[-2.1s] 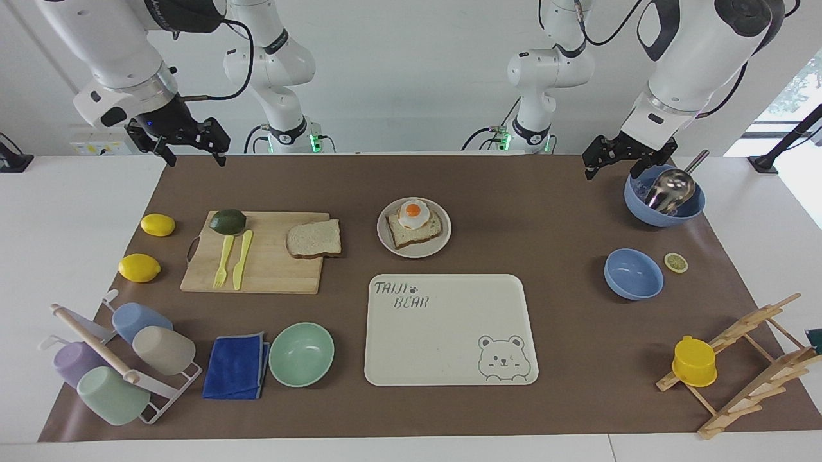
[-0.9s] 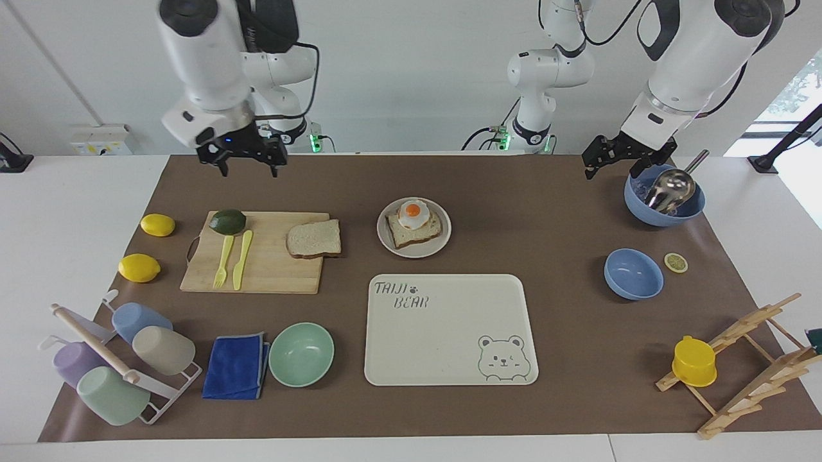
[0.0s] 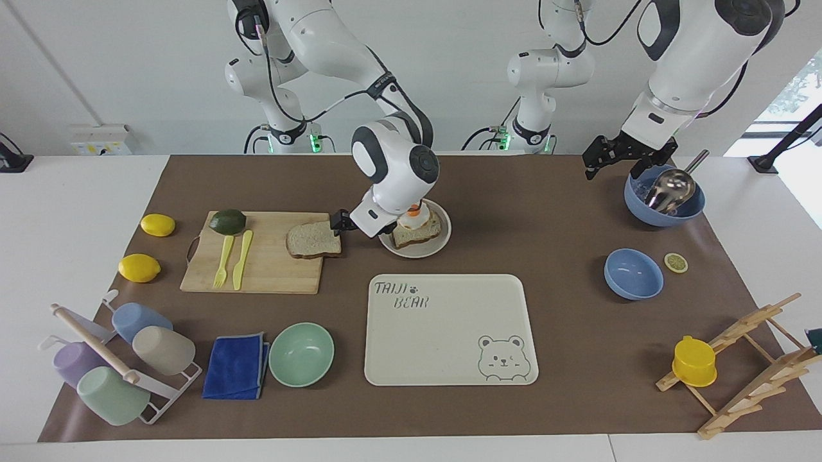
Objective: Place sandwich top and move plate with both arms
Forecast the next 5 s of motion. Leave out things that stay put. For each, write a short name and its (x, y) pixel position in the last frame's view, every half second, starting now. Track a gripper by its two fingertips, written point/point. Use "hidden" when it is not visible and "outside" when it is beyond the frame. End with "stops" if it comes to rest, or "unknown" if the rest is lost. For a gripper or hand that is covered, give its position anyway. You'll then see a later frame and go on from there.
plain bread slice: (313, 239) (313, 239) (313, 239) (313, 239) (313, 239) (311, 240) (307, 240) (342, 229) (391, 220) (402, 221) (410, 222)
robot's left gripper: (591, 176)/(633, 175) (593, 177)/(634, 175) (594, 178)/(635, 177) (595, 180)/(637, 178) (595, 181)/(637, 179) (596, 181)/(638, 180) (596, 181)/(638, 180) (604, 184)/(645, 182) (613, 186)/(654, 183) (621, 189)/(661, 185) (623, 191)/(662, 186)
robot's right gripper: (336, 233)/(369, 236) (324, 236)/(355, 238) (319, 235)/(347, 237) (319, 235)/(343, 237) (318, 235)/(343, 237) (313, 236)/(337, 238) (323, 235)/(331, 236) (354, 219)/(356, 219) (402, 208)/(405, 208) (415, 212)/(418, 212) (429, 212)/(432, 212)

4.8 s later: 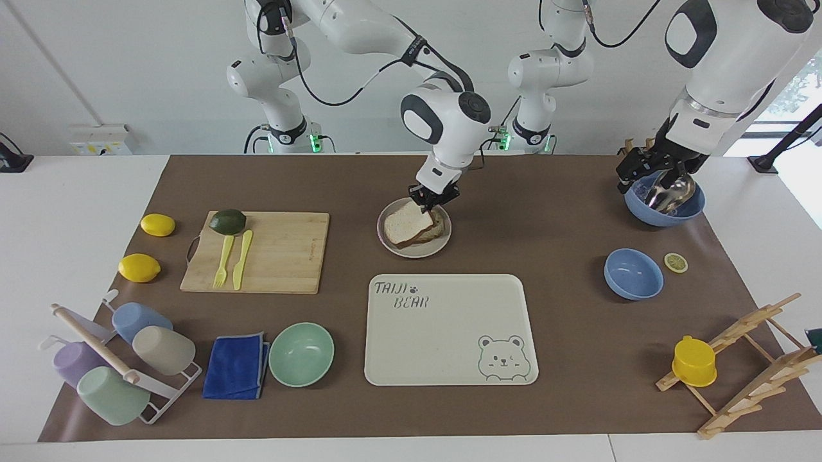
robot's left gripper: (625, 190)/(664, 185) (621, 191)/(661, 187) (617, 195)/(656, 191) (560, 213)/(597, 213) (473, 228)/(507, 229) (456, 227)/(488, 226) (446, 227)/(474, 227) (447, 228)/(469, 229) (447, 231)/(461, 231) (451, 230)/(453, 230) (451, 231)/(452, 231)
robot's right gripper: (424, 211)/(427, 211) (429, 216)/(434, 216) (398, 213)/(430, 212) (274, 184)/(317, 185) (204, 172)/(250, 173) (182, 180)/(227, 183) (181, 177)/(226, 180) (177, 172)/(221, 175) (170, 172)/(214, 176) stops

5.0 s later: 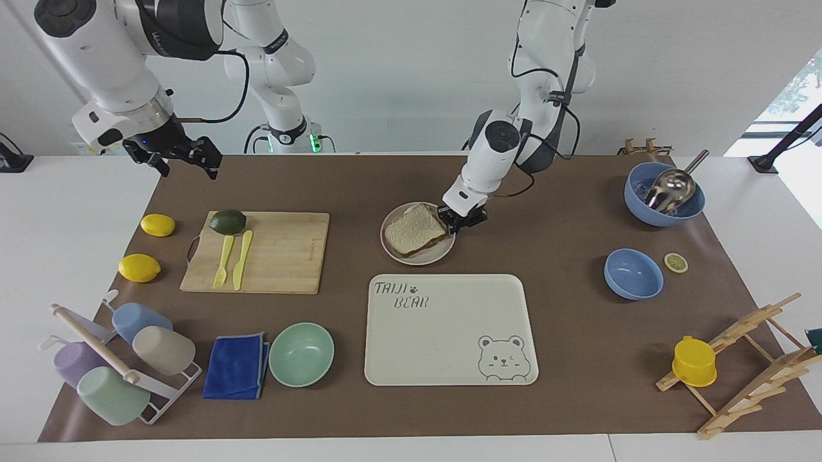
plain bread slice: (414, 230) (429, 244) (446, 266) (448, 306) (446, 321) stops
small round white plate: (417, 234) (433, 247) (451, 269) (452, 308) (450, 323) stops
dark-crusted bread slice: (417, 234) (433, 247) (449, 269) (451, 307) (449, 321) stops
fried egg: hidden hidden (443, 251) (445, 288) (442, 302) stops
robot's left gripper: (451, 231)/(452, 232) (466, 236)/(467, 236) (493, 264)/(494, 264) (495, 303)/(496, 303) (490, 315)/(492, 315) (489, 317)/(491, 317) (498, 314)/(528, 313) (581, 262)/(619, 259) (607, 191)/(648, 186) (588, 177)/(627, 173) (591, 167)/(632, 164)

